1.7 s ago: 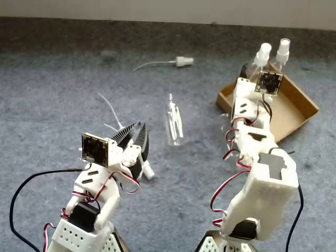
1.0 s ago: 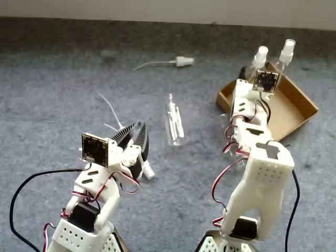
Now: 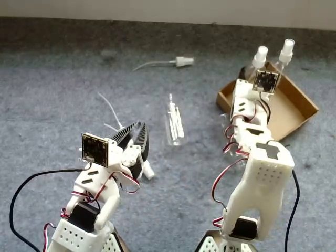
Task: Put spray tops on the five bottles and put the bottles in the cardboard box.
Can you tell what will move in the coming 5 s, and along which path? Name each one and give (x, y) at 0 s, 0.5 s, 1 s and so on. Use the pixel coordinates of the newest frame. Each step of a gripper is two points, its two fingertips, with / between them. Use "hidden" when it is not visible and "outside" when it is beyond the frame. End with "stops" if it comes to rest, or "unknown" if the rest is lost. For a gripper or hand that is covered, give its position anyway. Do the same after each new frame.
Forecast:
clear bottle with white spray top: (255, 72) (255, 71) (254, 71) (250, 71) (247, 73) (246, 75) stops
right gripper: (244, 67)/(265, 72) (243, 66)/(265, 72) (243, 65)/(265, 71) (239, 66)/(261, 72) (236, 68)/(258, 74) (235, 71)/(257, 76) (236, 71)/(258, 76) (236, 71)/(260, 76) (237, 70)/(264, 76) (243, 59)/(270, 65) (246, 48)/(276, 54)

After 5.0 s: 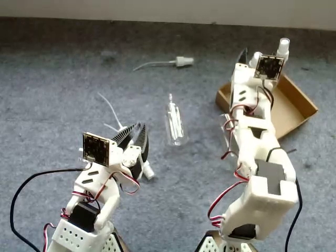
clear plastic bottle: (176, 122) (176, 122) (176, 122) (176, 122) (176, 122) (176, 122) (174, 120) (172, 119) (170, 111) (170, 89) (186, 92)
left gripper: (139, 123)/(145, 124) (139, 123)/(145, 124) (126, 119)/(132, 120) (104, 115)/(110, 115) (80, 114)/(86, 113) (71, 111)/(78, 109) (70, 110)/(77, 108) (70, 110)/(77, 108) (70, 110)/(77, 108) (77, 111)/(84, 109) (88, 113)/(94, 112)
right gripper: (246, 48)/(276, 54) (256, 29)/(288, 34) (269, 23)/(305, 27) (239, 85)/(274, 86) (194, 123)/(224, 118) (176, 131)/(202, 124) (167, 123)/(192, 116) (162, 121)/(185, 115) (159, 114)/(181, 109) (159, 94)/(182, 88) (171, 100)/(199, 92)

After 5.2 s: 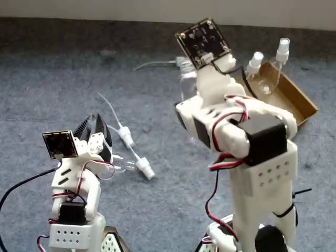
clear plastic bottle: (195, 103) (203, 132) (205, 141) (200, 144) (198, 146) (200, 145) (203, 144) stops
left gripper: (92, 114)/(98, 114) (91, 116)/(97, 116) (87, 119)/(94, 121) (87, 118)/(92, 121) (90, 114)/(94, 119) (104, 128)/(106, 134) (120, 146)/(120, 153) (126, 156)/(124, 165) (136, 161)/(132, 173) (140, 162)/(135, 177) (144, 162)/(139, 178)
right gripper: (180, 110)/(209, 102) (184, 131)/(215, 122) (188, 139)/(216, 130) (184, 142)/(210, 133) (182, 144)/(208, 135) (185, 143)/(210, 134) (187, 141)/(213, 133) stops

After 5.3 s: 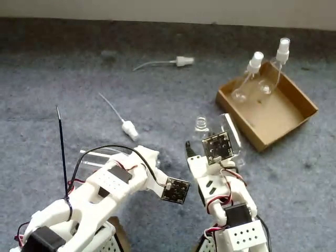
white spray top with tube: (133, 162) (133, 163) (132, 163) (130, 163) (129, 163) (128, 154) (128, 149) (131, 158) (129, 163) (129, 154) (129, 135)
left gripper: (146, 162)/(141, 177) (145, 165)/(142, 176) (144, 165)/(141, 175) (142, 165)/(140, 175) (141, 165)/(139, 174) (141, 156)/(138, 165) (141, 151)/(139, 159) (144, 158)/(144, 167) (142, 165)/(138, 174) (141, 156)/(139, 165) (137, 132)/(139, 140)

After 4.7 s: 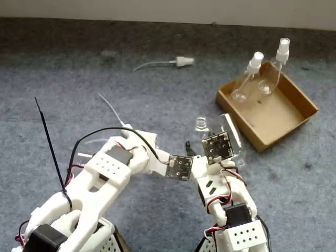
clear plastic bottle: (203, 144) (197, 145) (194, 142) (193, 132) (190, 129) (185, 131) stops
white spray top with tube: (129, 148) (129, 127) (128, 103) (124, 76) (140, 62) (169, 59) (180, 61) (183, 65) (183, 72) (183, 79) (184, 94)
left gripper: (141, 148)/(140, 157) (135, 122)/(138, 129) (128, 94)/(137, 99) (121, 64)/(136, 66) (133, 45)/(154, 49) (163, 40)/(185, 47) (174, 42)/(195, 50) (177, 46)/(198, 55) (178, 54)/(198, 63) (178, 63)/(197, 72) (181, 78)/(198, 87)
right gripper: (187, 141)/(213, 133) (183, 143)/(207, 133) (179, 140)/(204, 130) (178, 129)/(204, 120) (176, 125)/(203, 117) (171, 128)/(197, 117) stops

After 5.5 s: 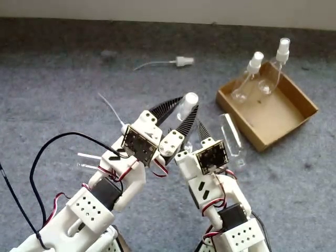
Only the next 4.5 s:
clear plastic bottle: (184, 133) (184, 133) (183, 134) (184, 134) (184, 133) (185, 132) (201, 124) (206, 116) (217, 102) (222, 106)
white spray top with tube: (186, 111) (184, 109) (182, 110) (182, 108) (181, 106) (181, 104) (203, 95) (209, 87) (229, 76) (240, 87)
left gripper: (184, 97)/(198, 105) (180, 95)/(195, 103) (178, 96)/(193, 104) (174, 95)/(190, 104) (163, 104)/(183, 115) (152, 116)/(174, 127) (154, 130)/(173, 141) (159, 139)/(178, 150) (161, 135)/(181, 148) (161, 135)/(181, 148)
right gripper: (170, 129)/(197, 118) (170, 129)/(196, 119) (170, 129)/(194, 118) (170, 130)/(193, 117) (171, 130)/(193, 117) (171, 130)/(194, 118) (188, 119)/(216, 112) (190, 110)/(221, 105) (199, 94)/(237, 91) (203, 96)/(245, 95)

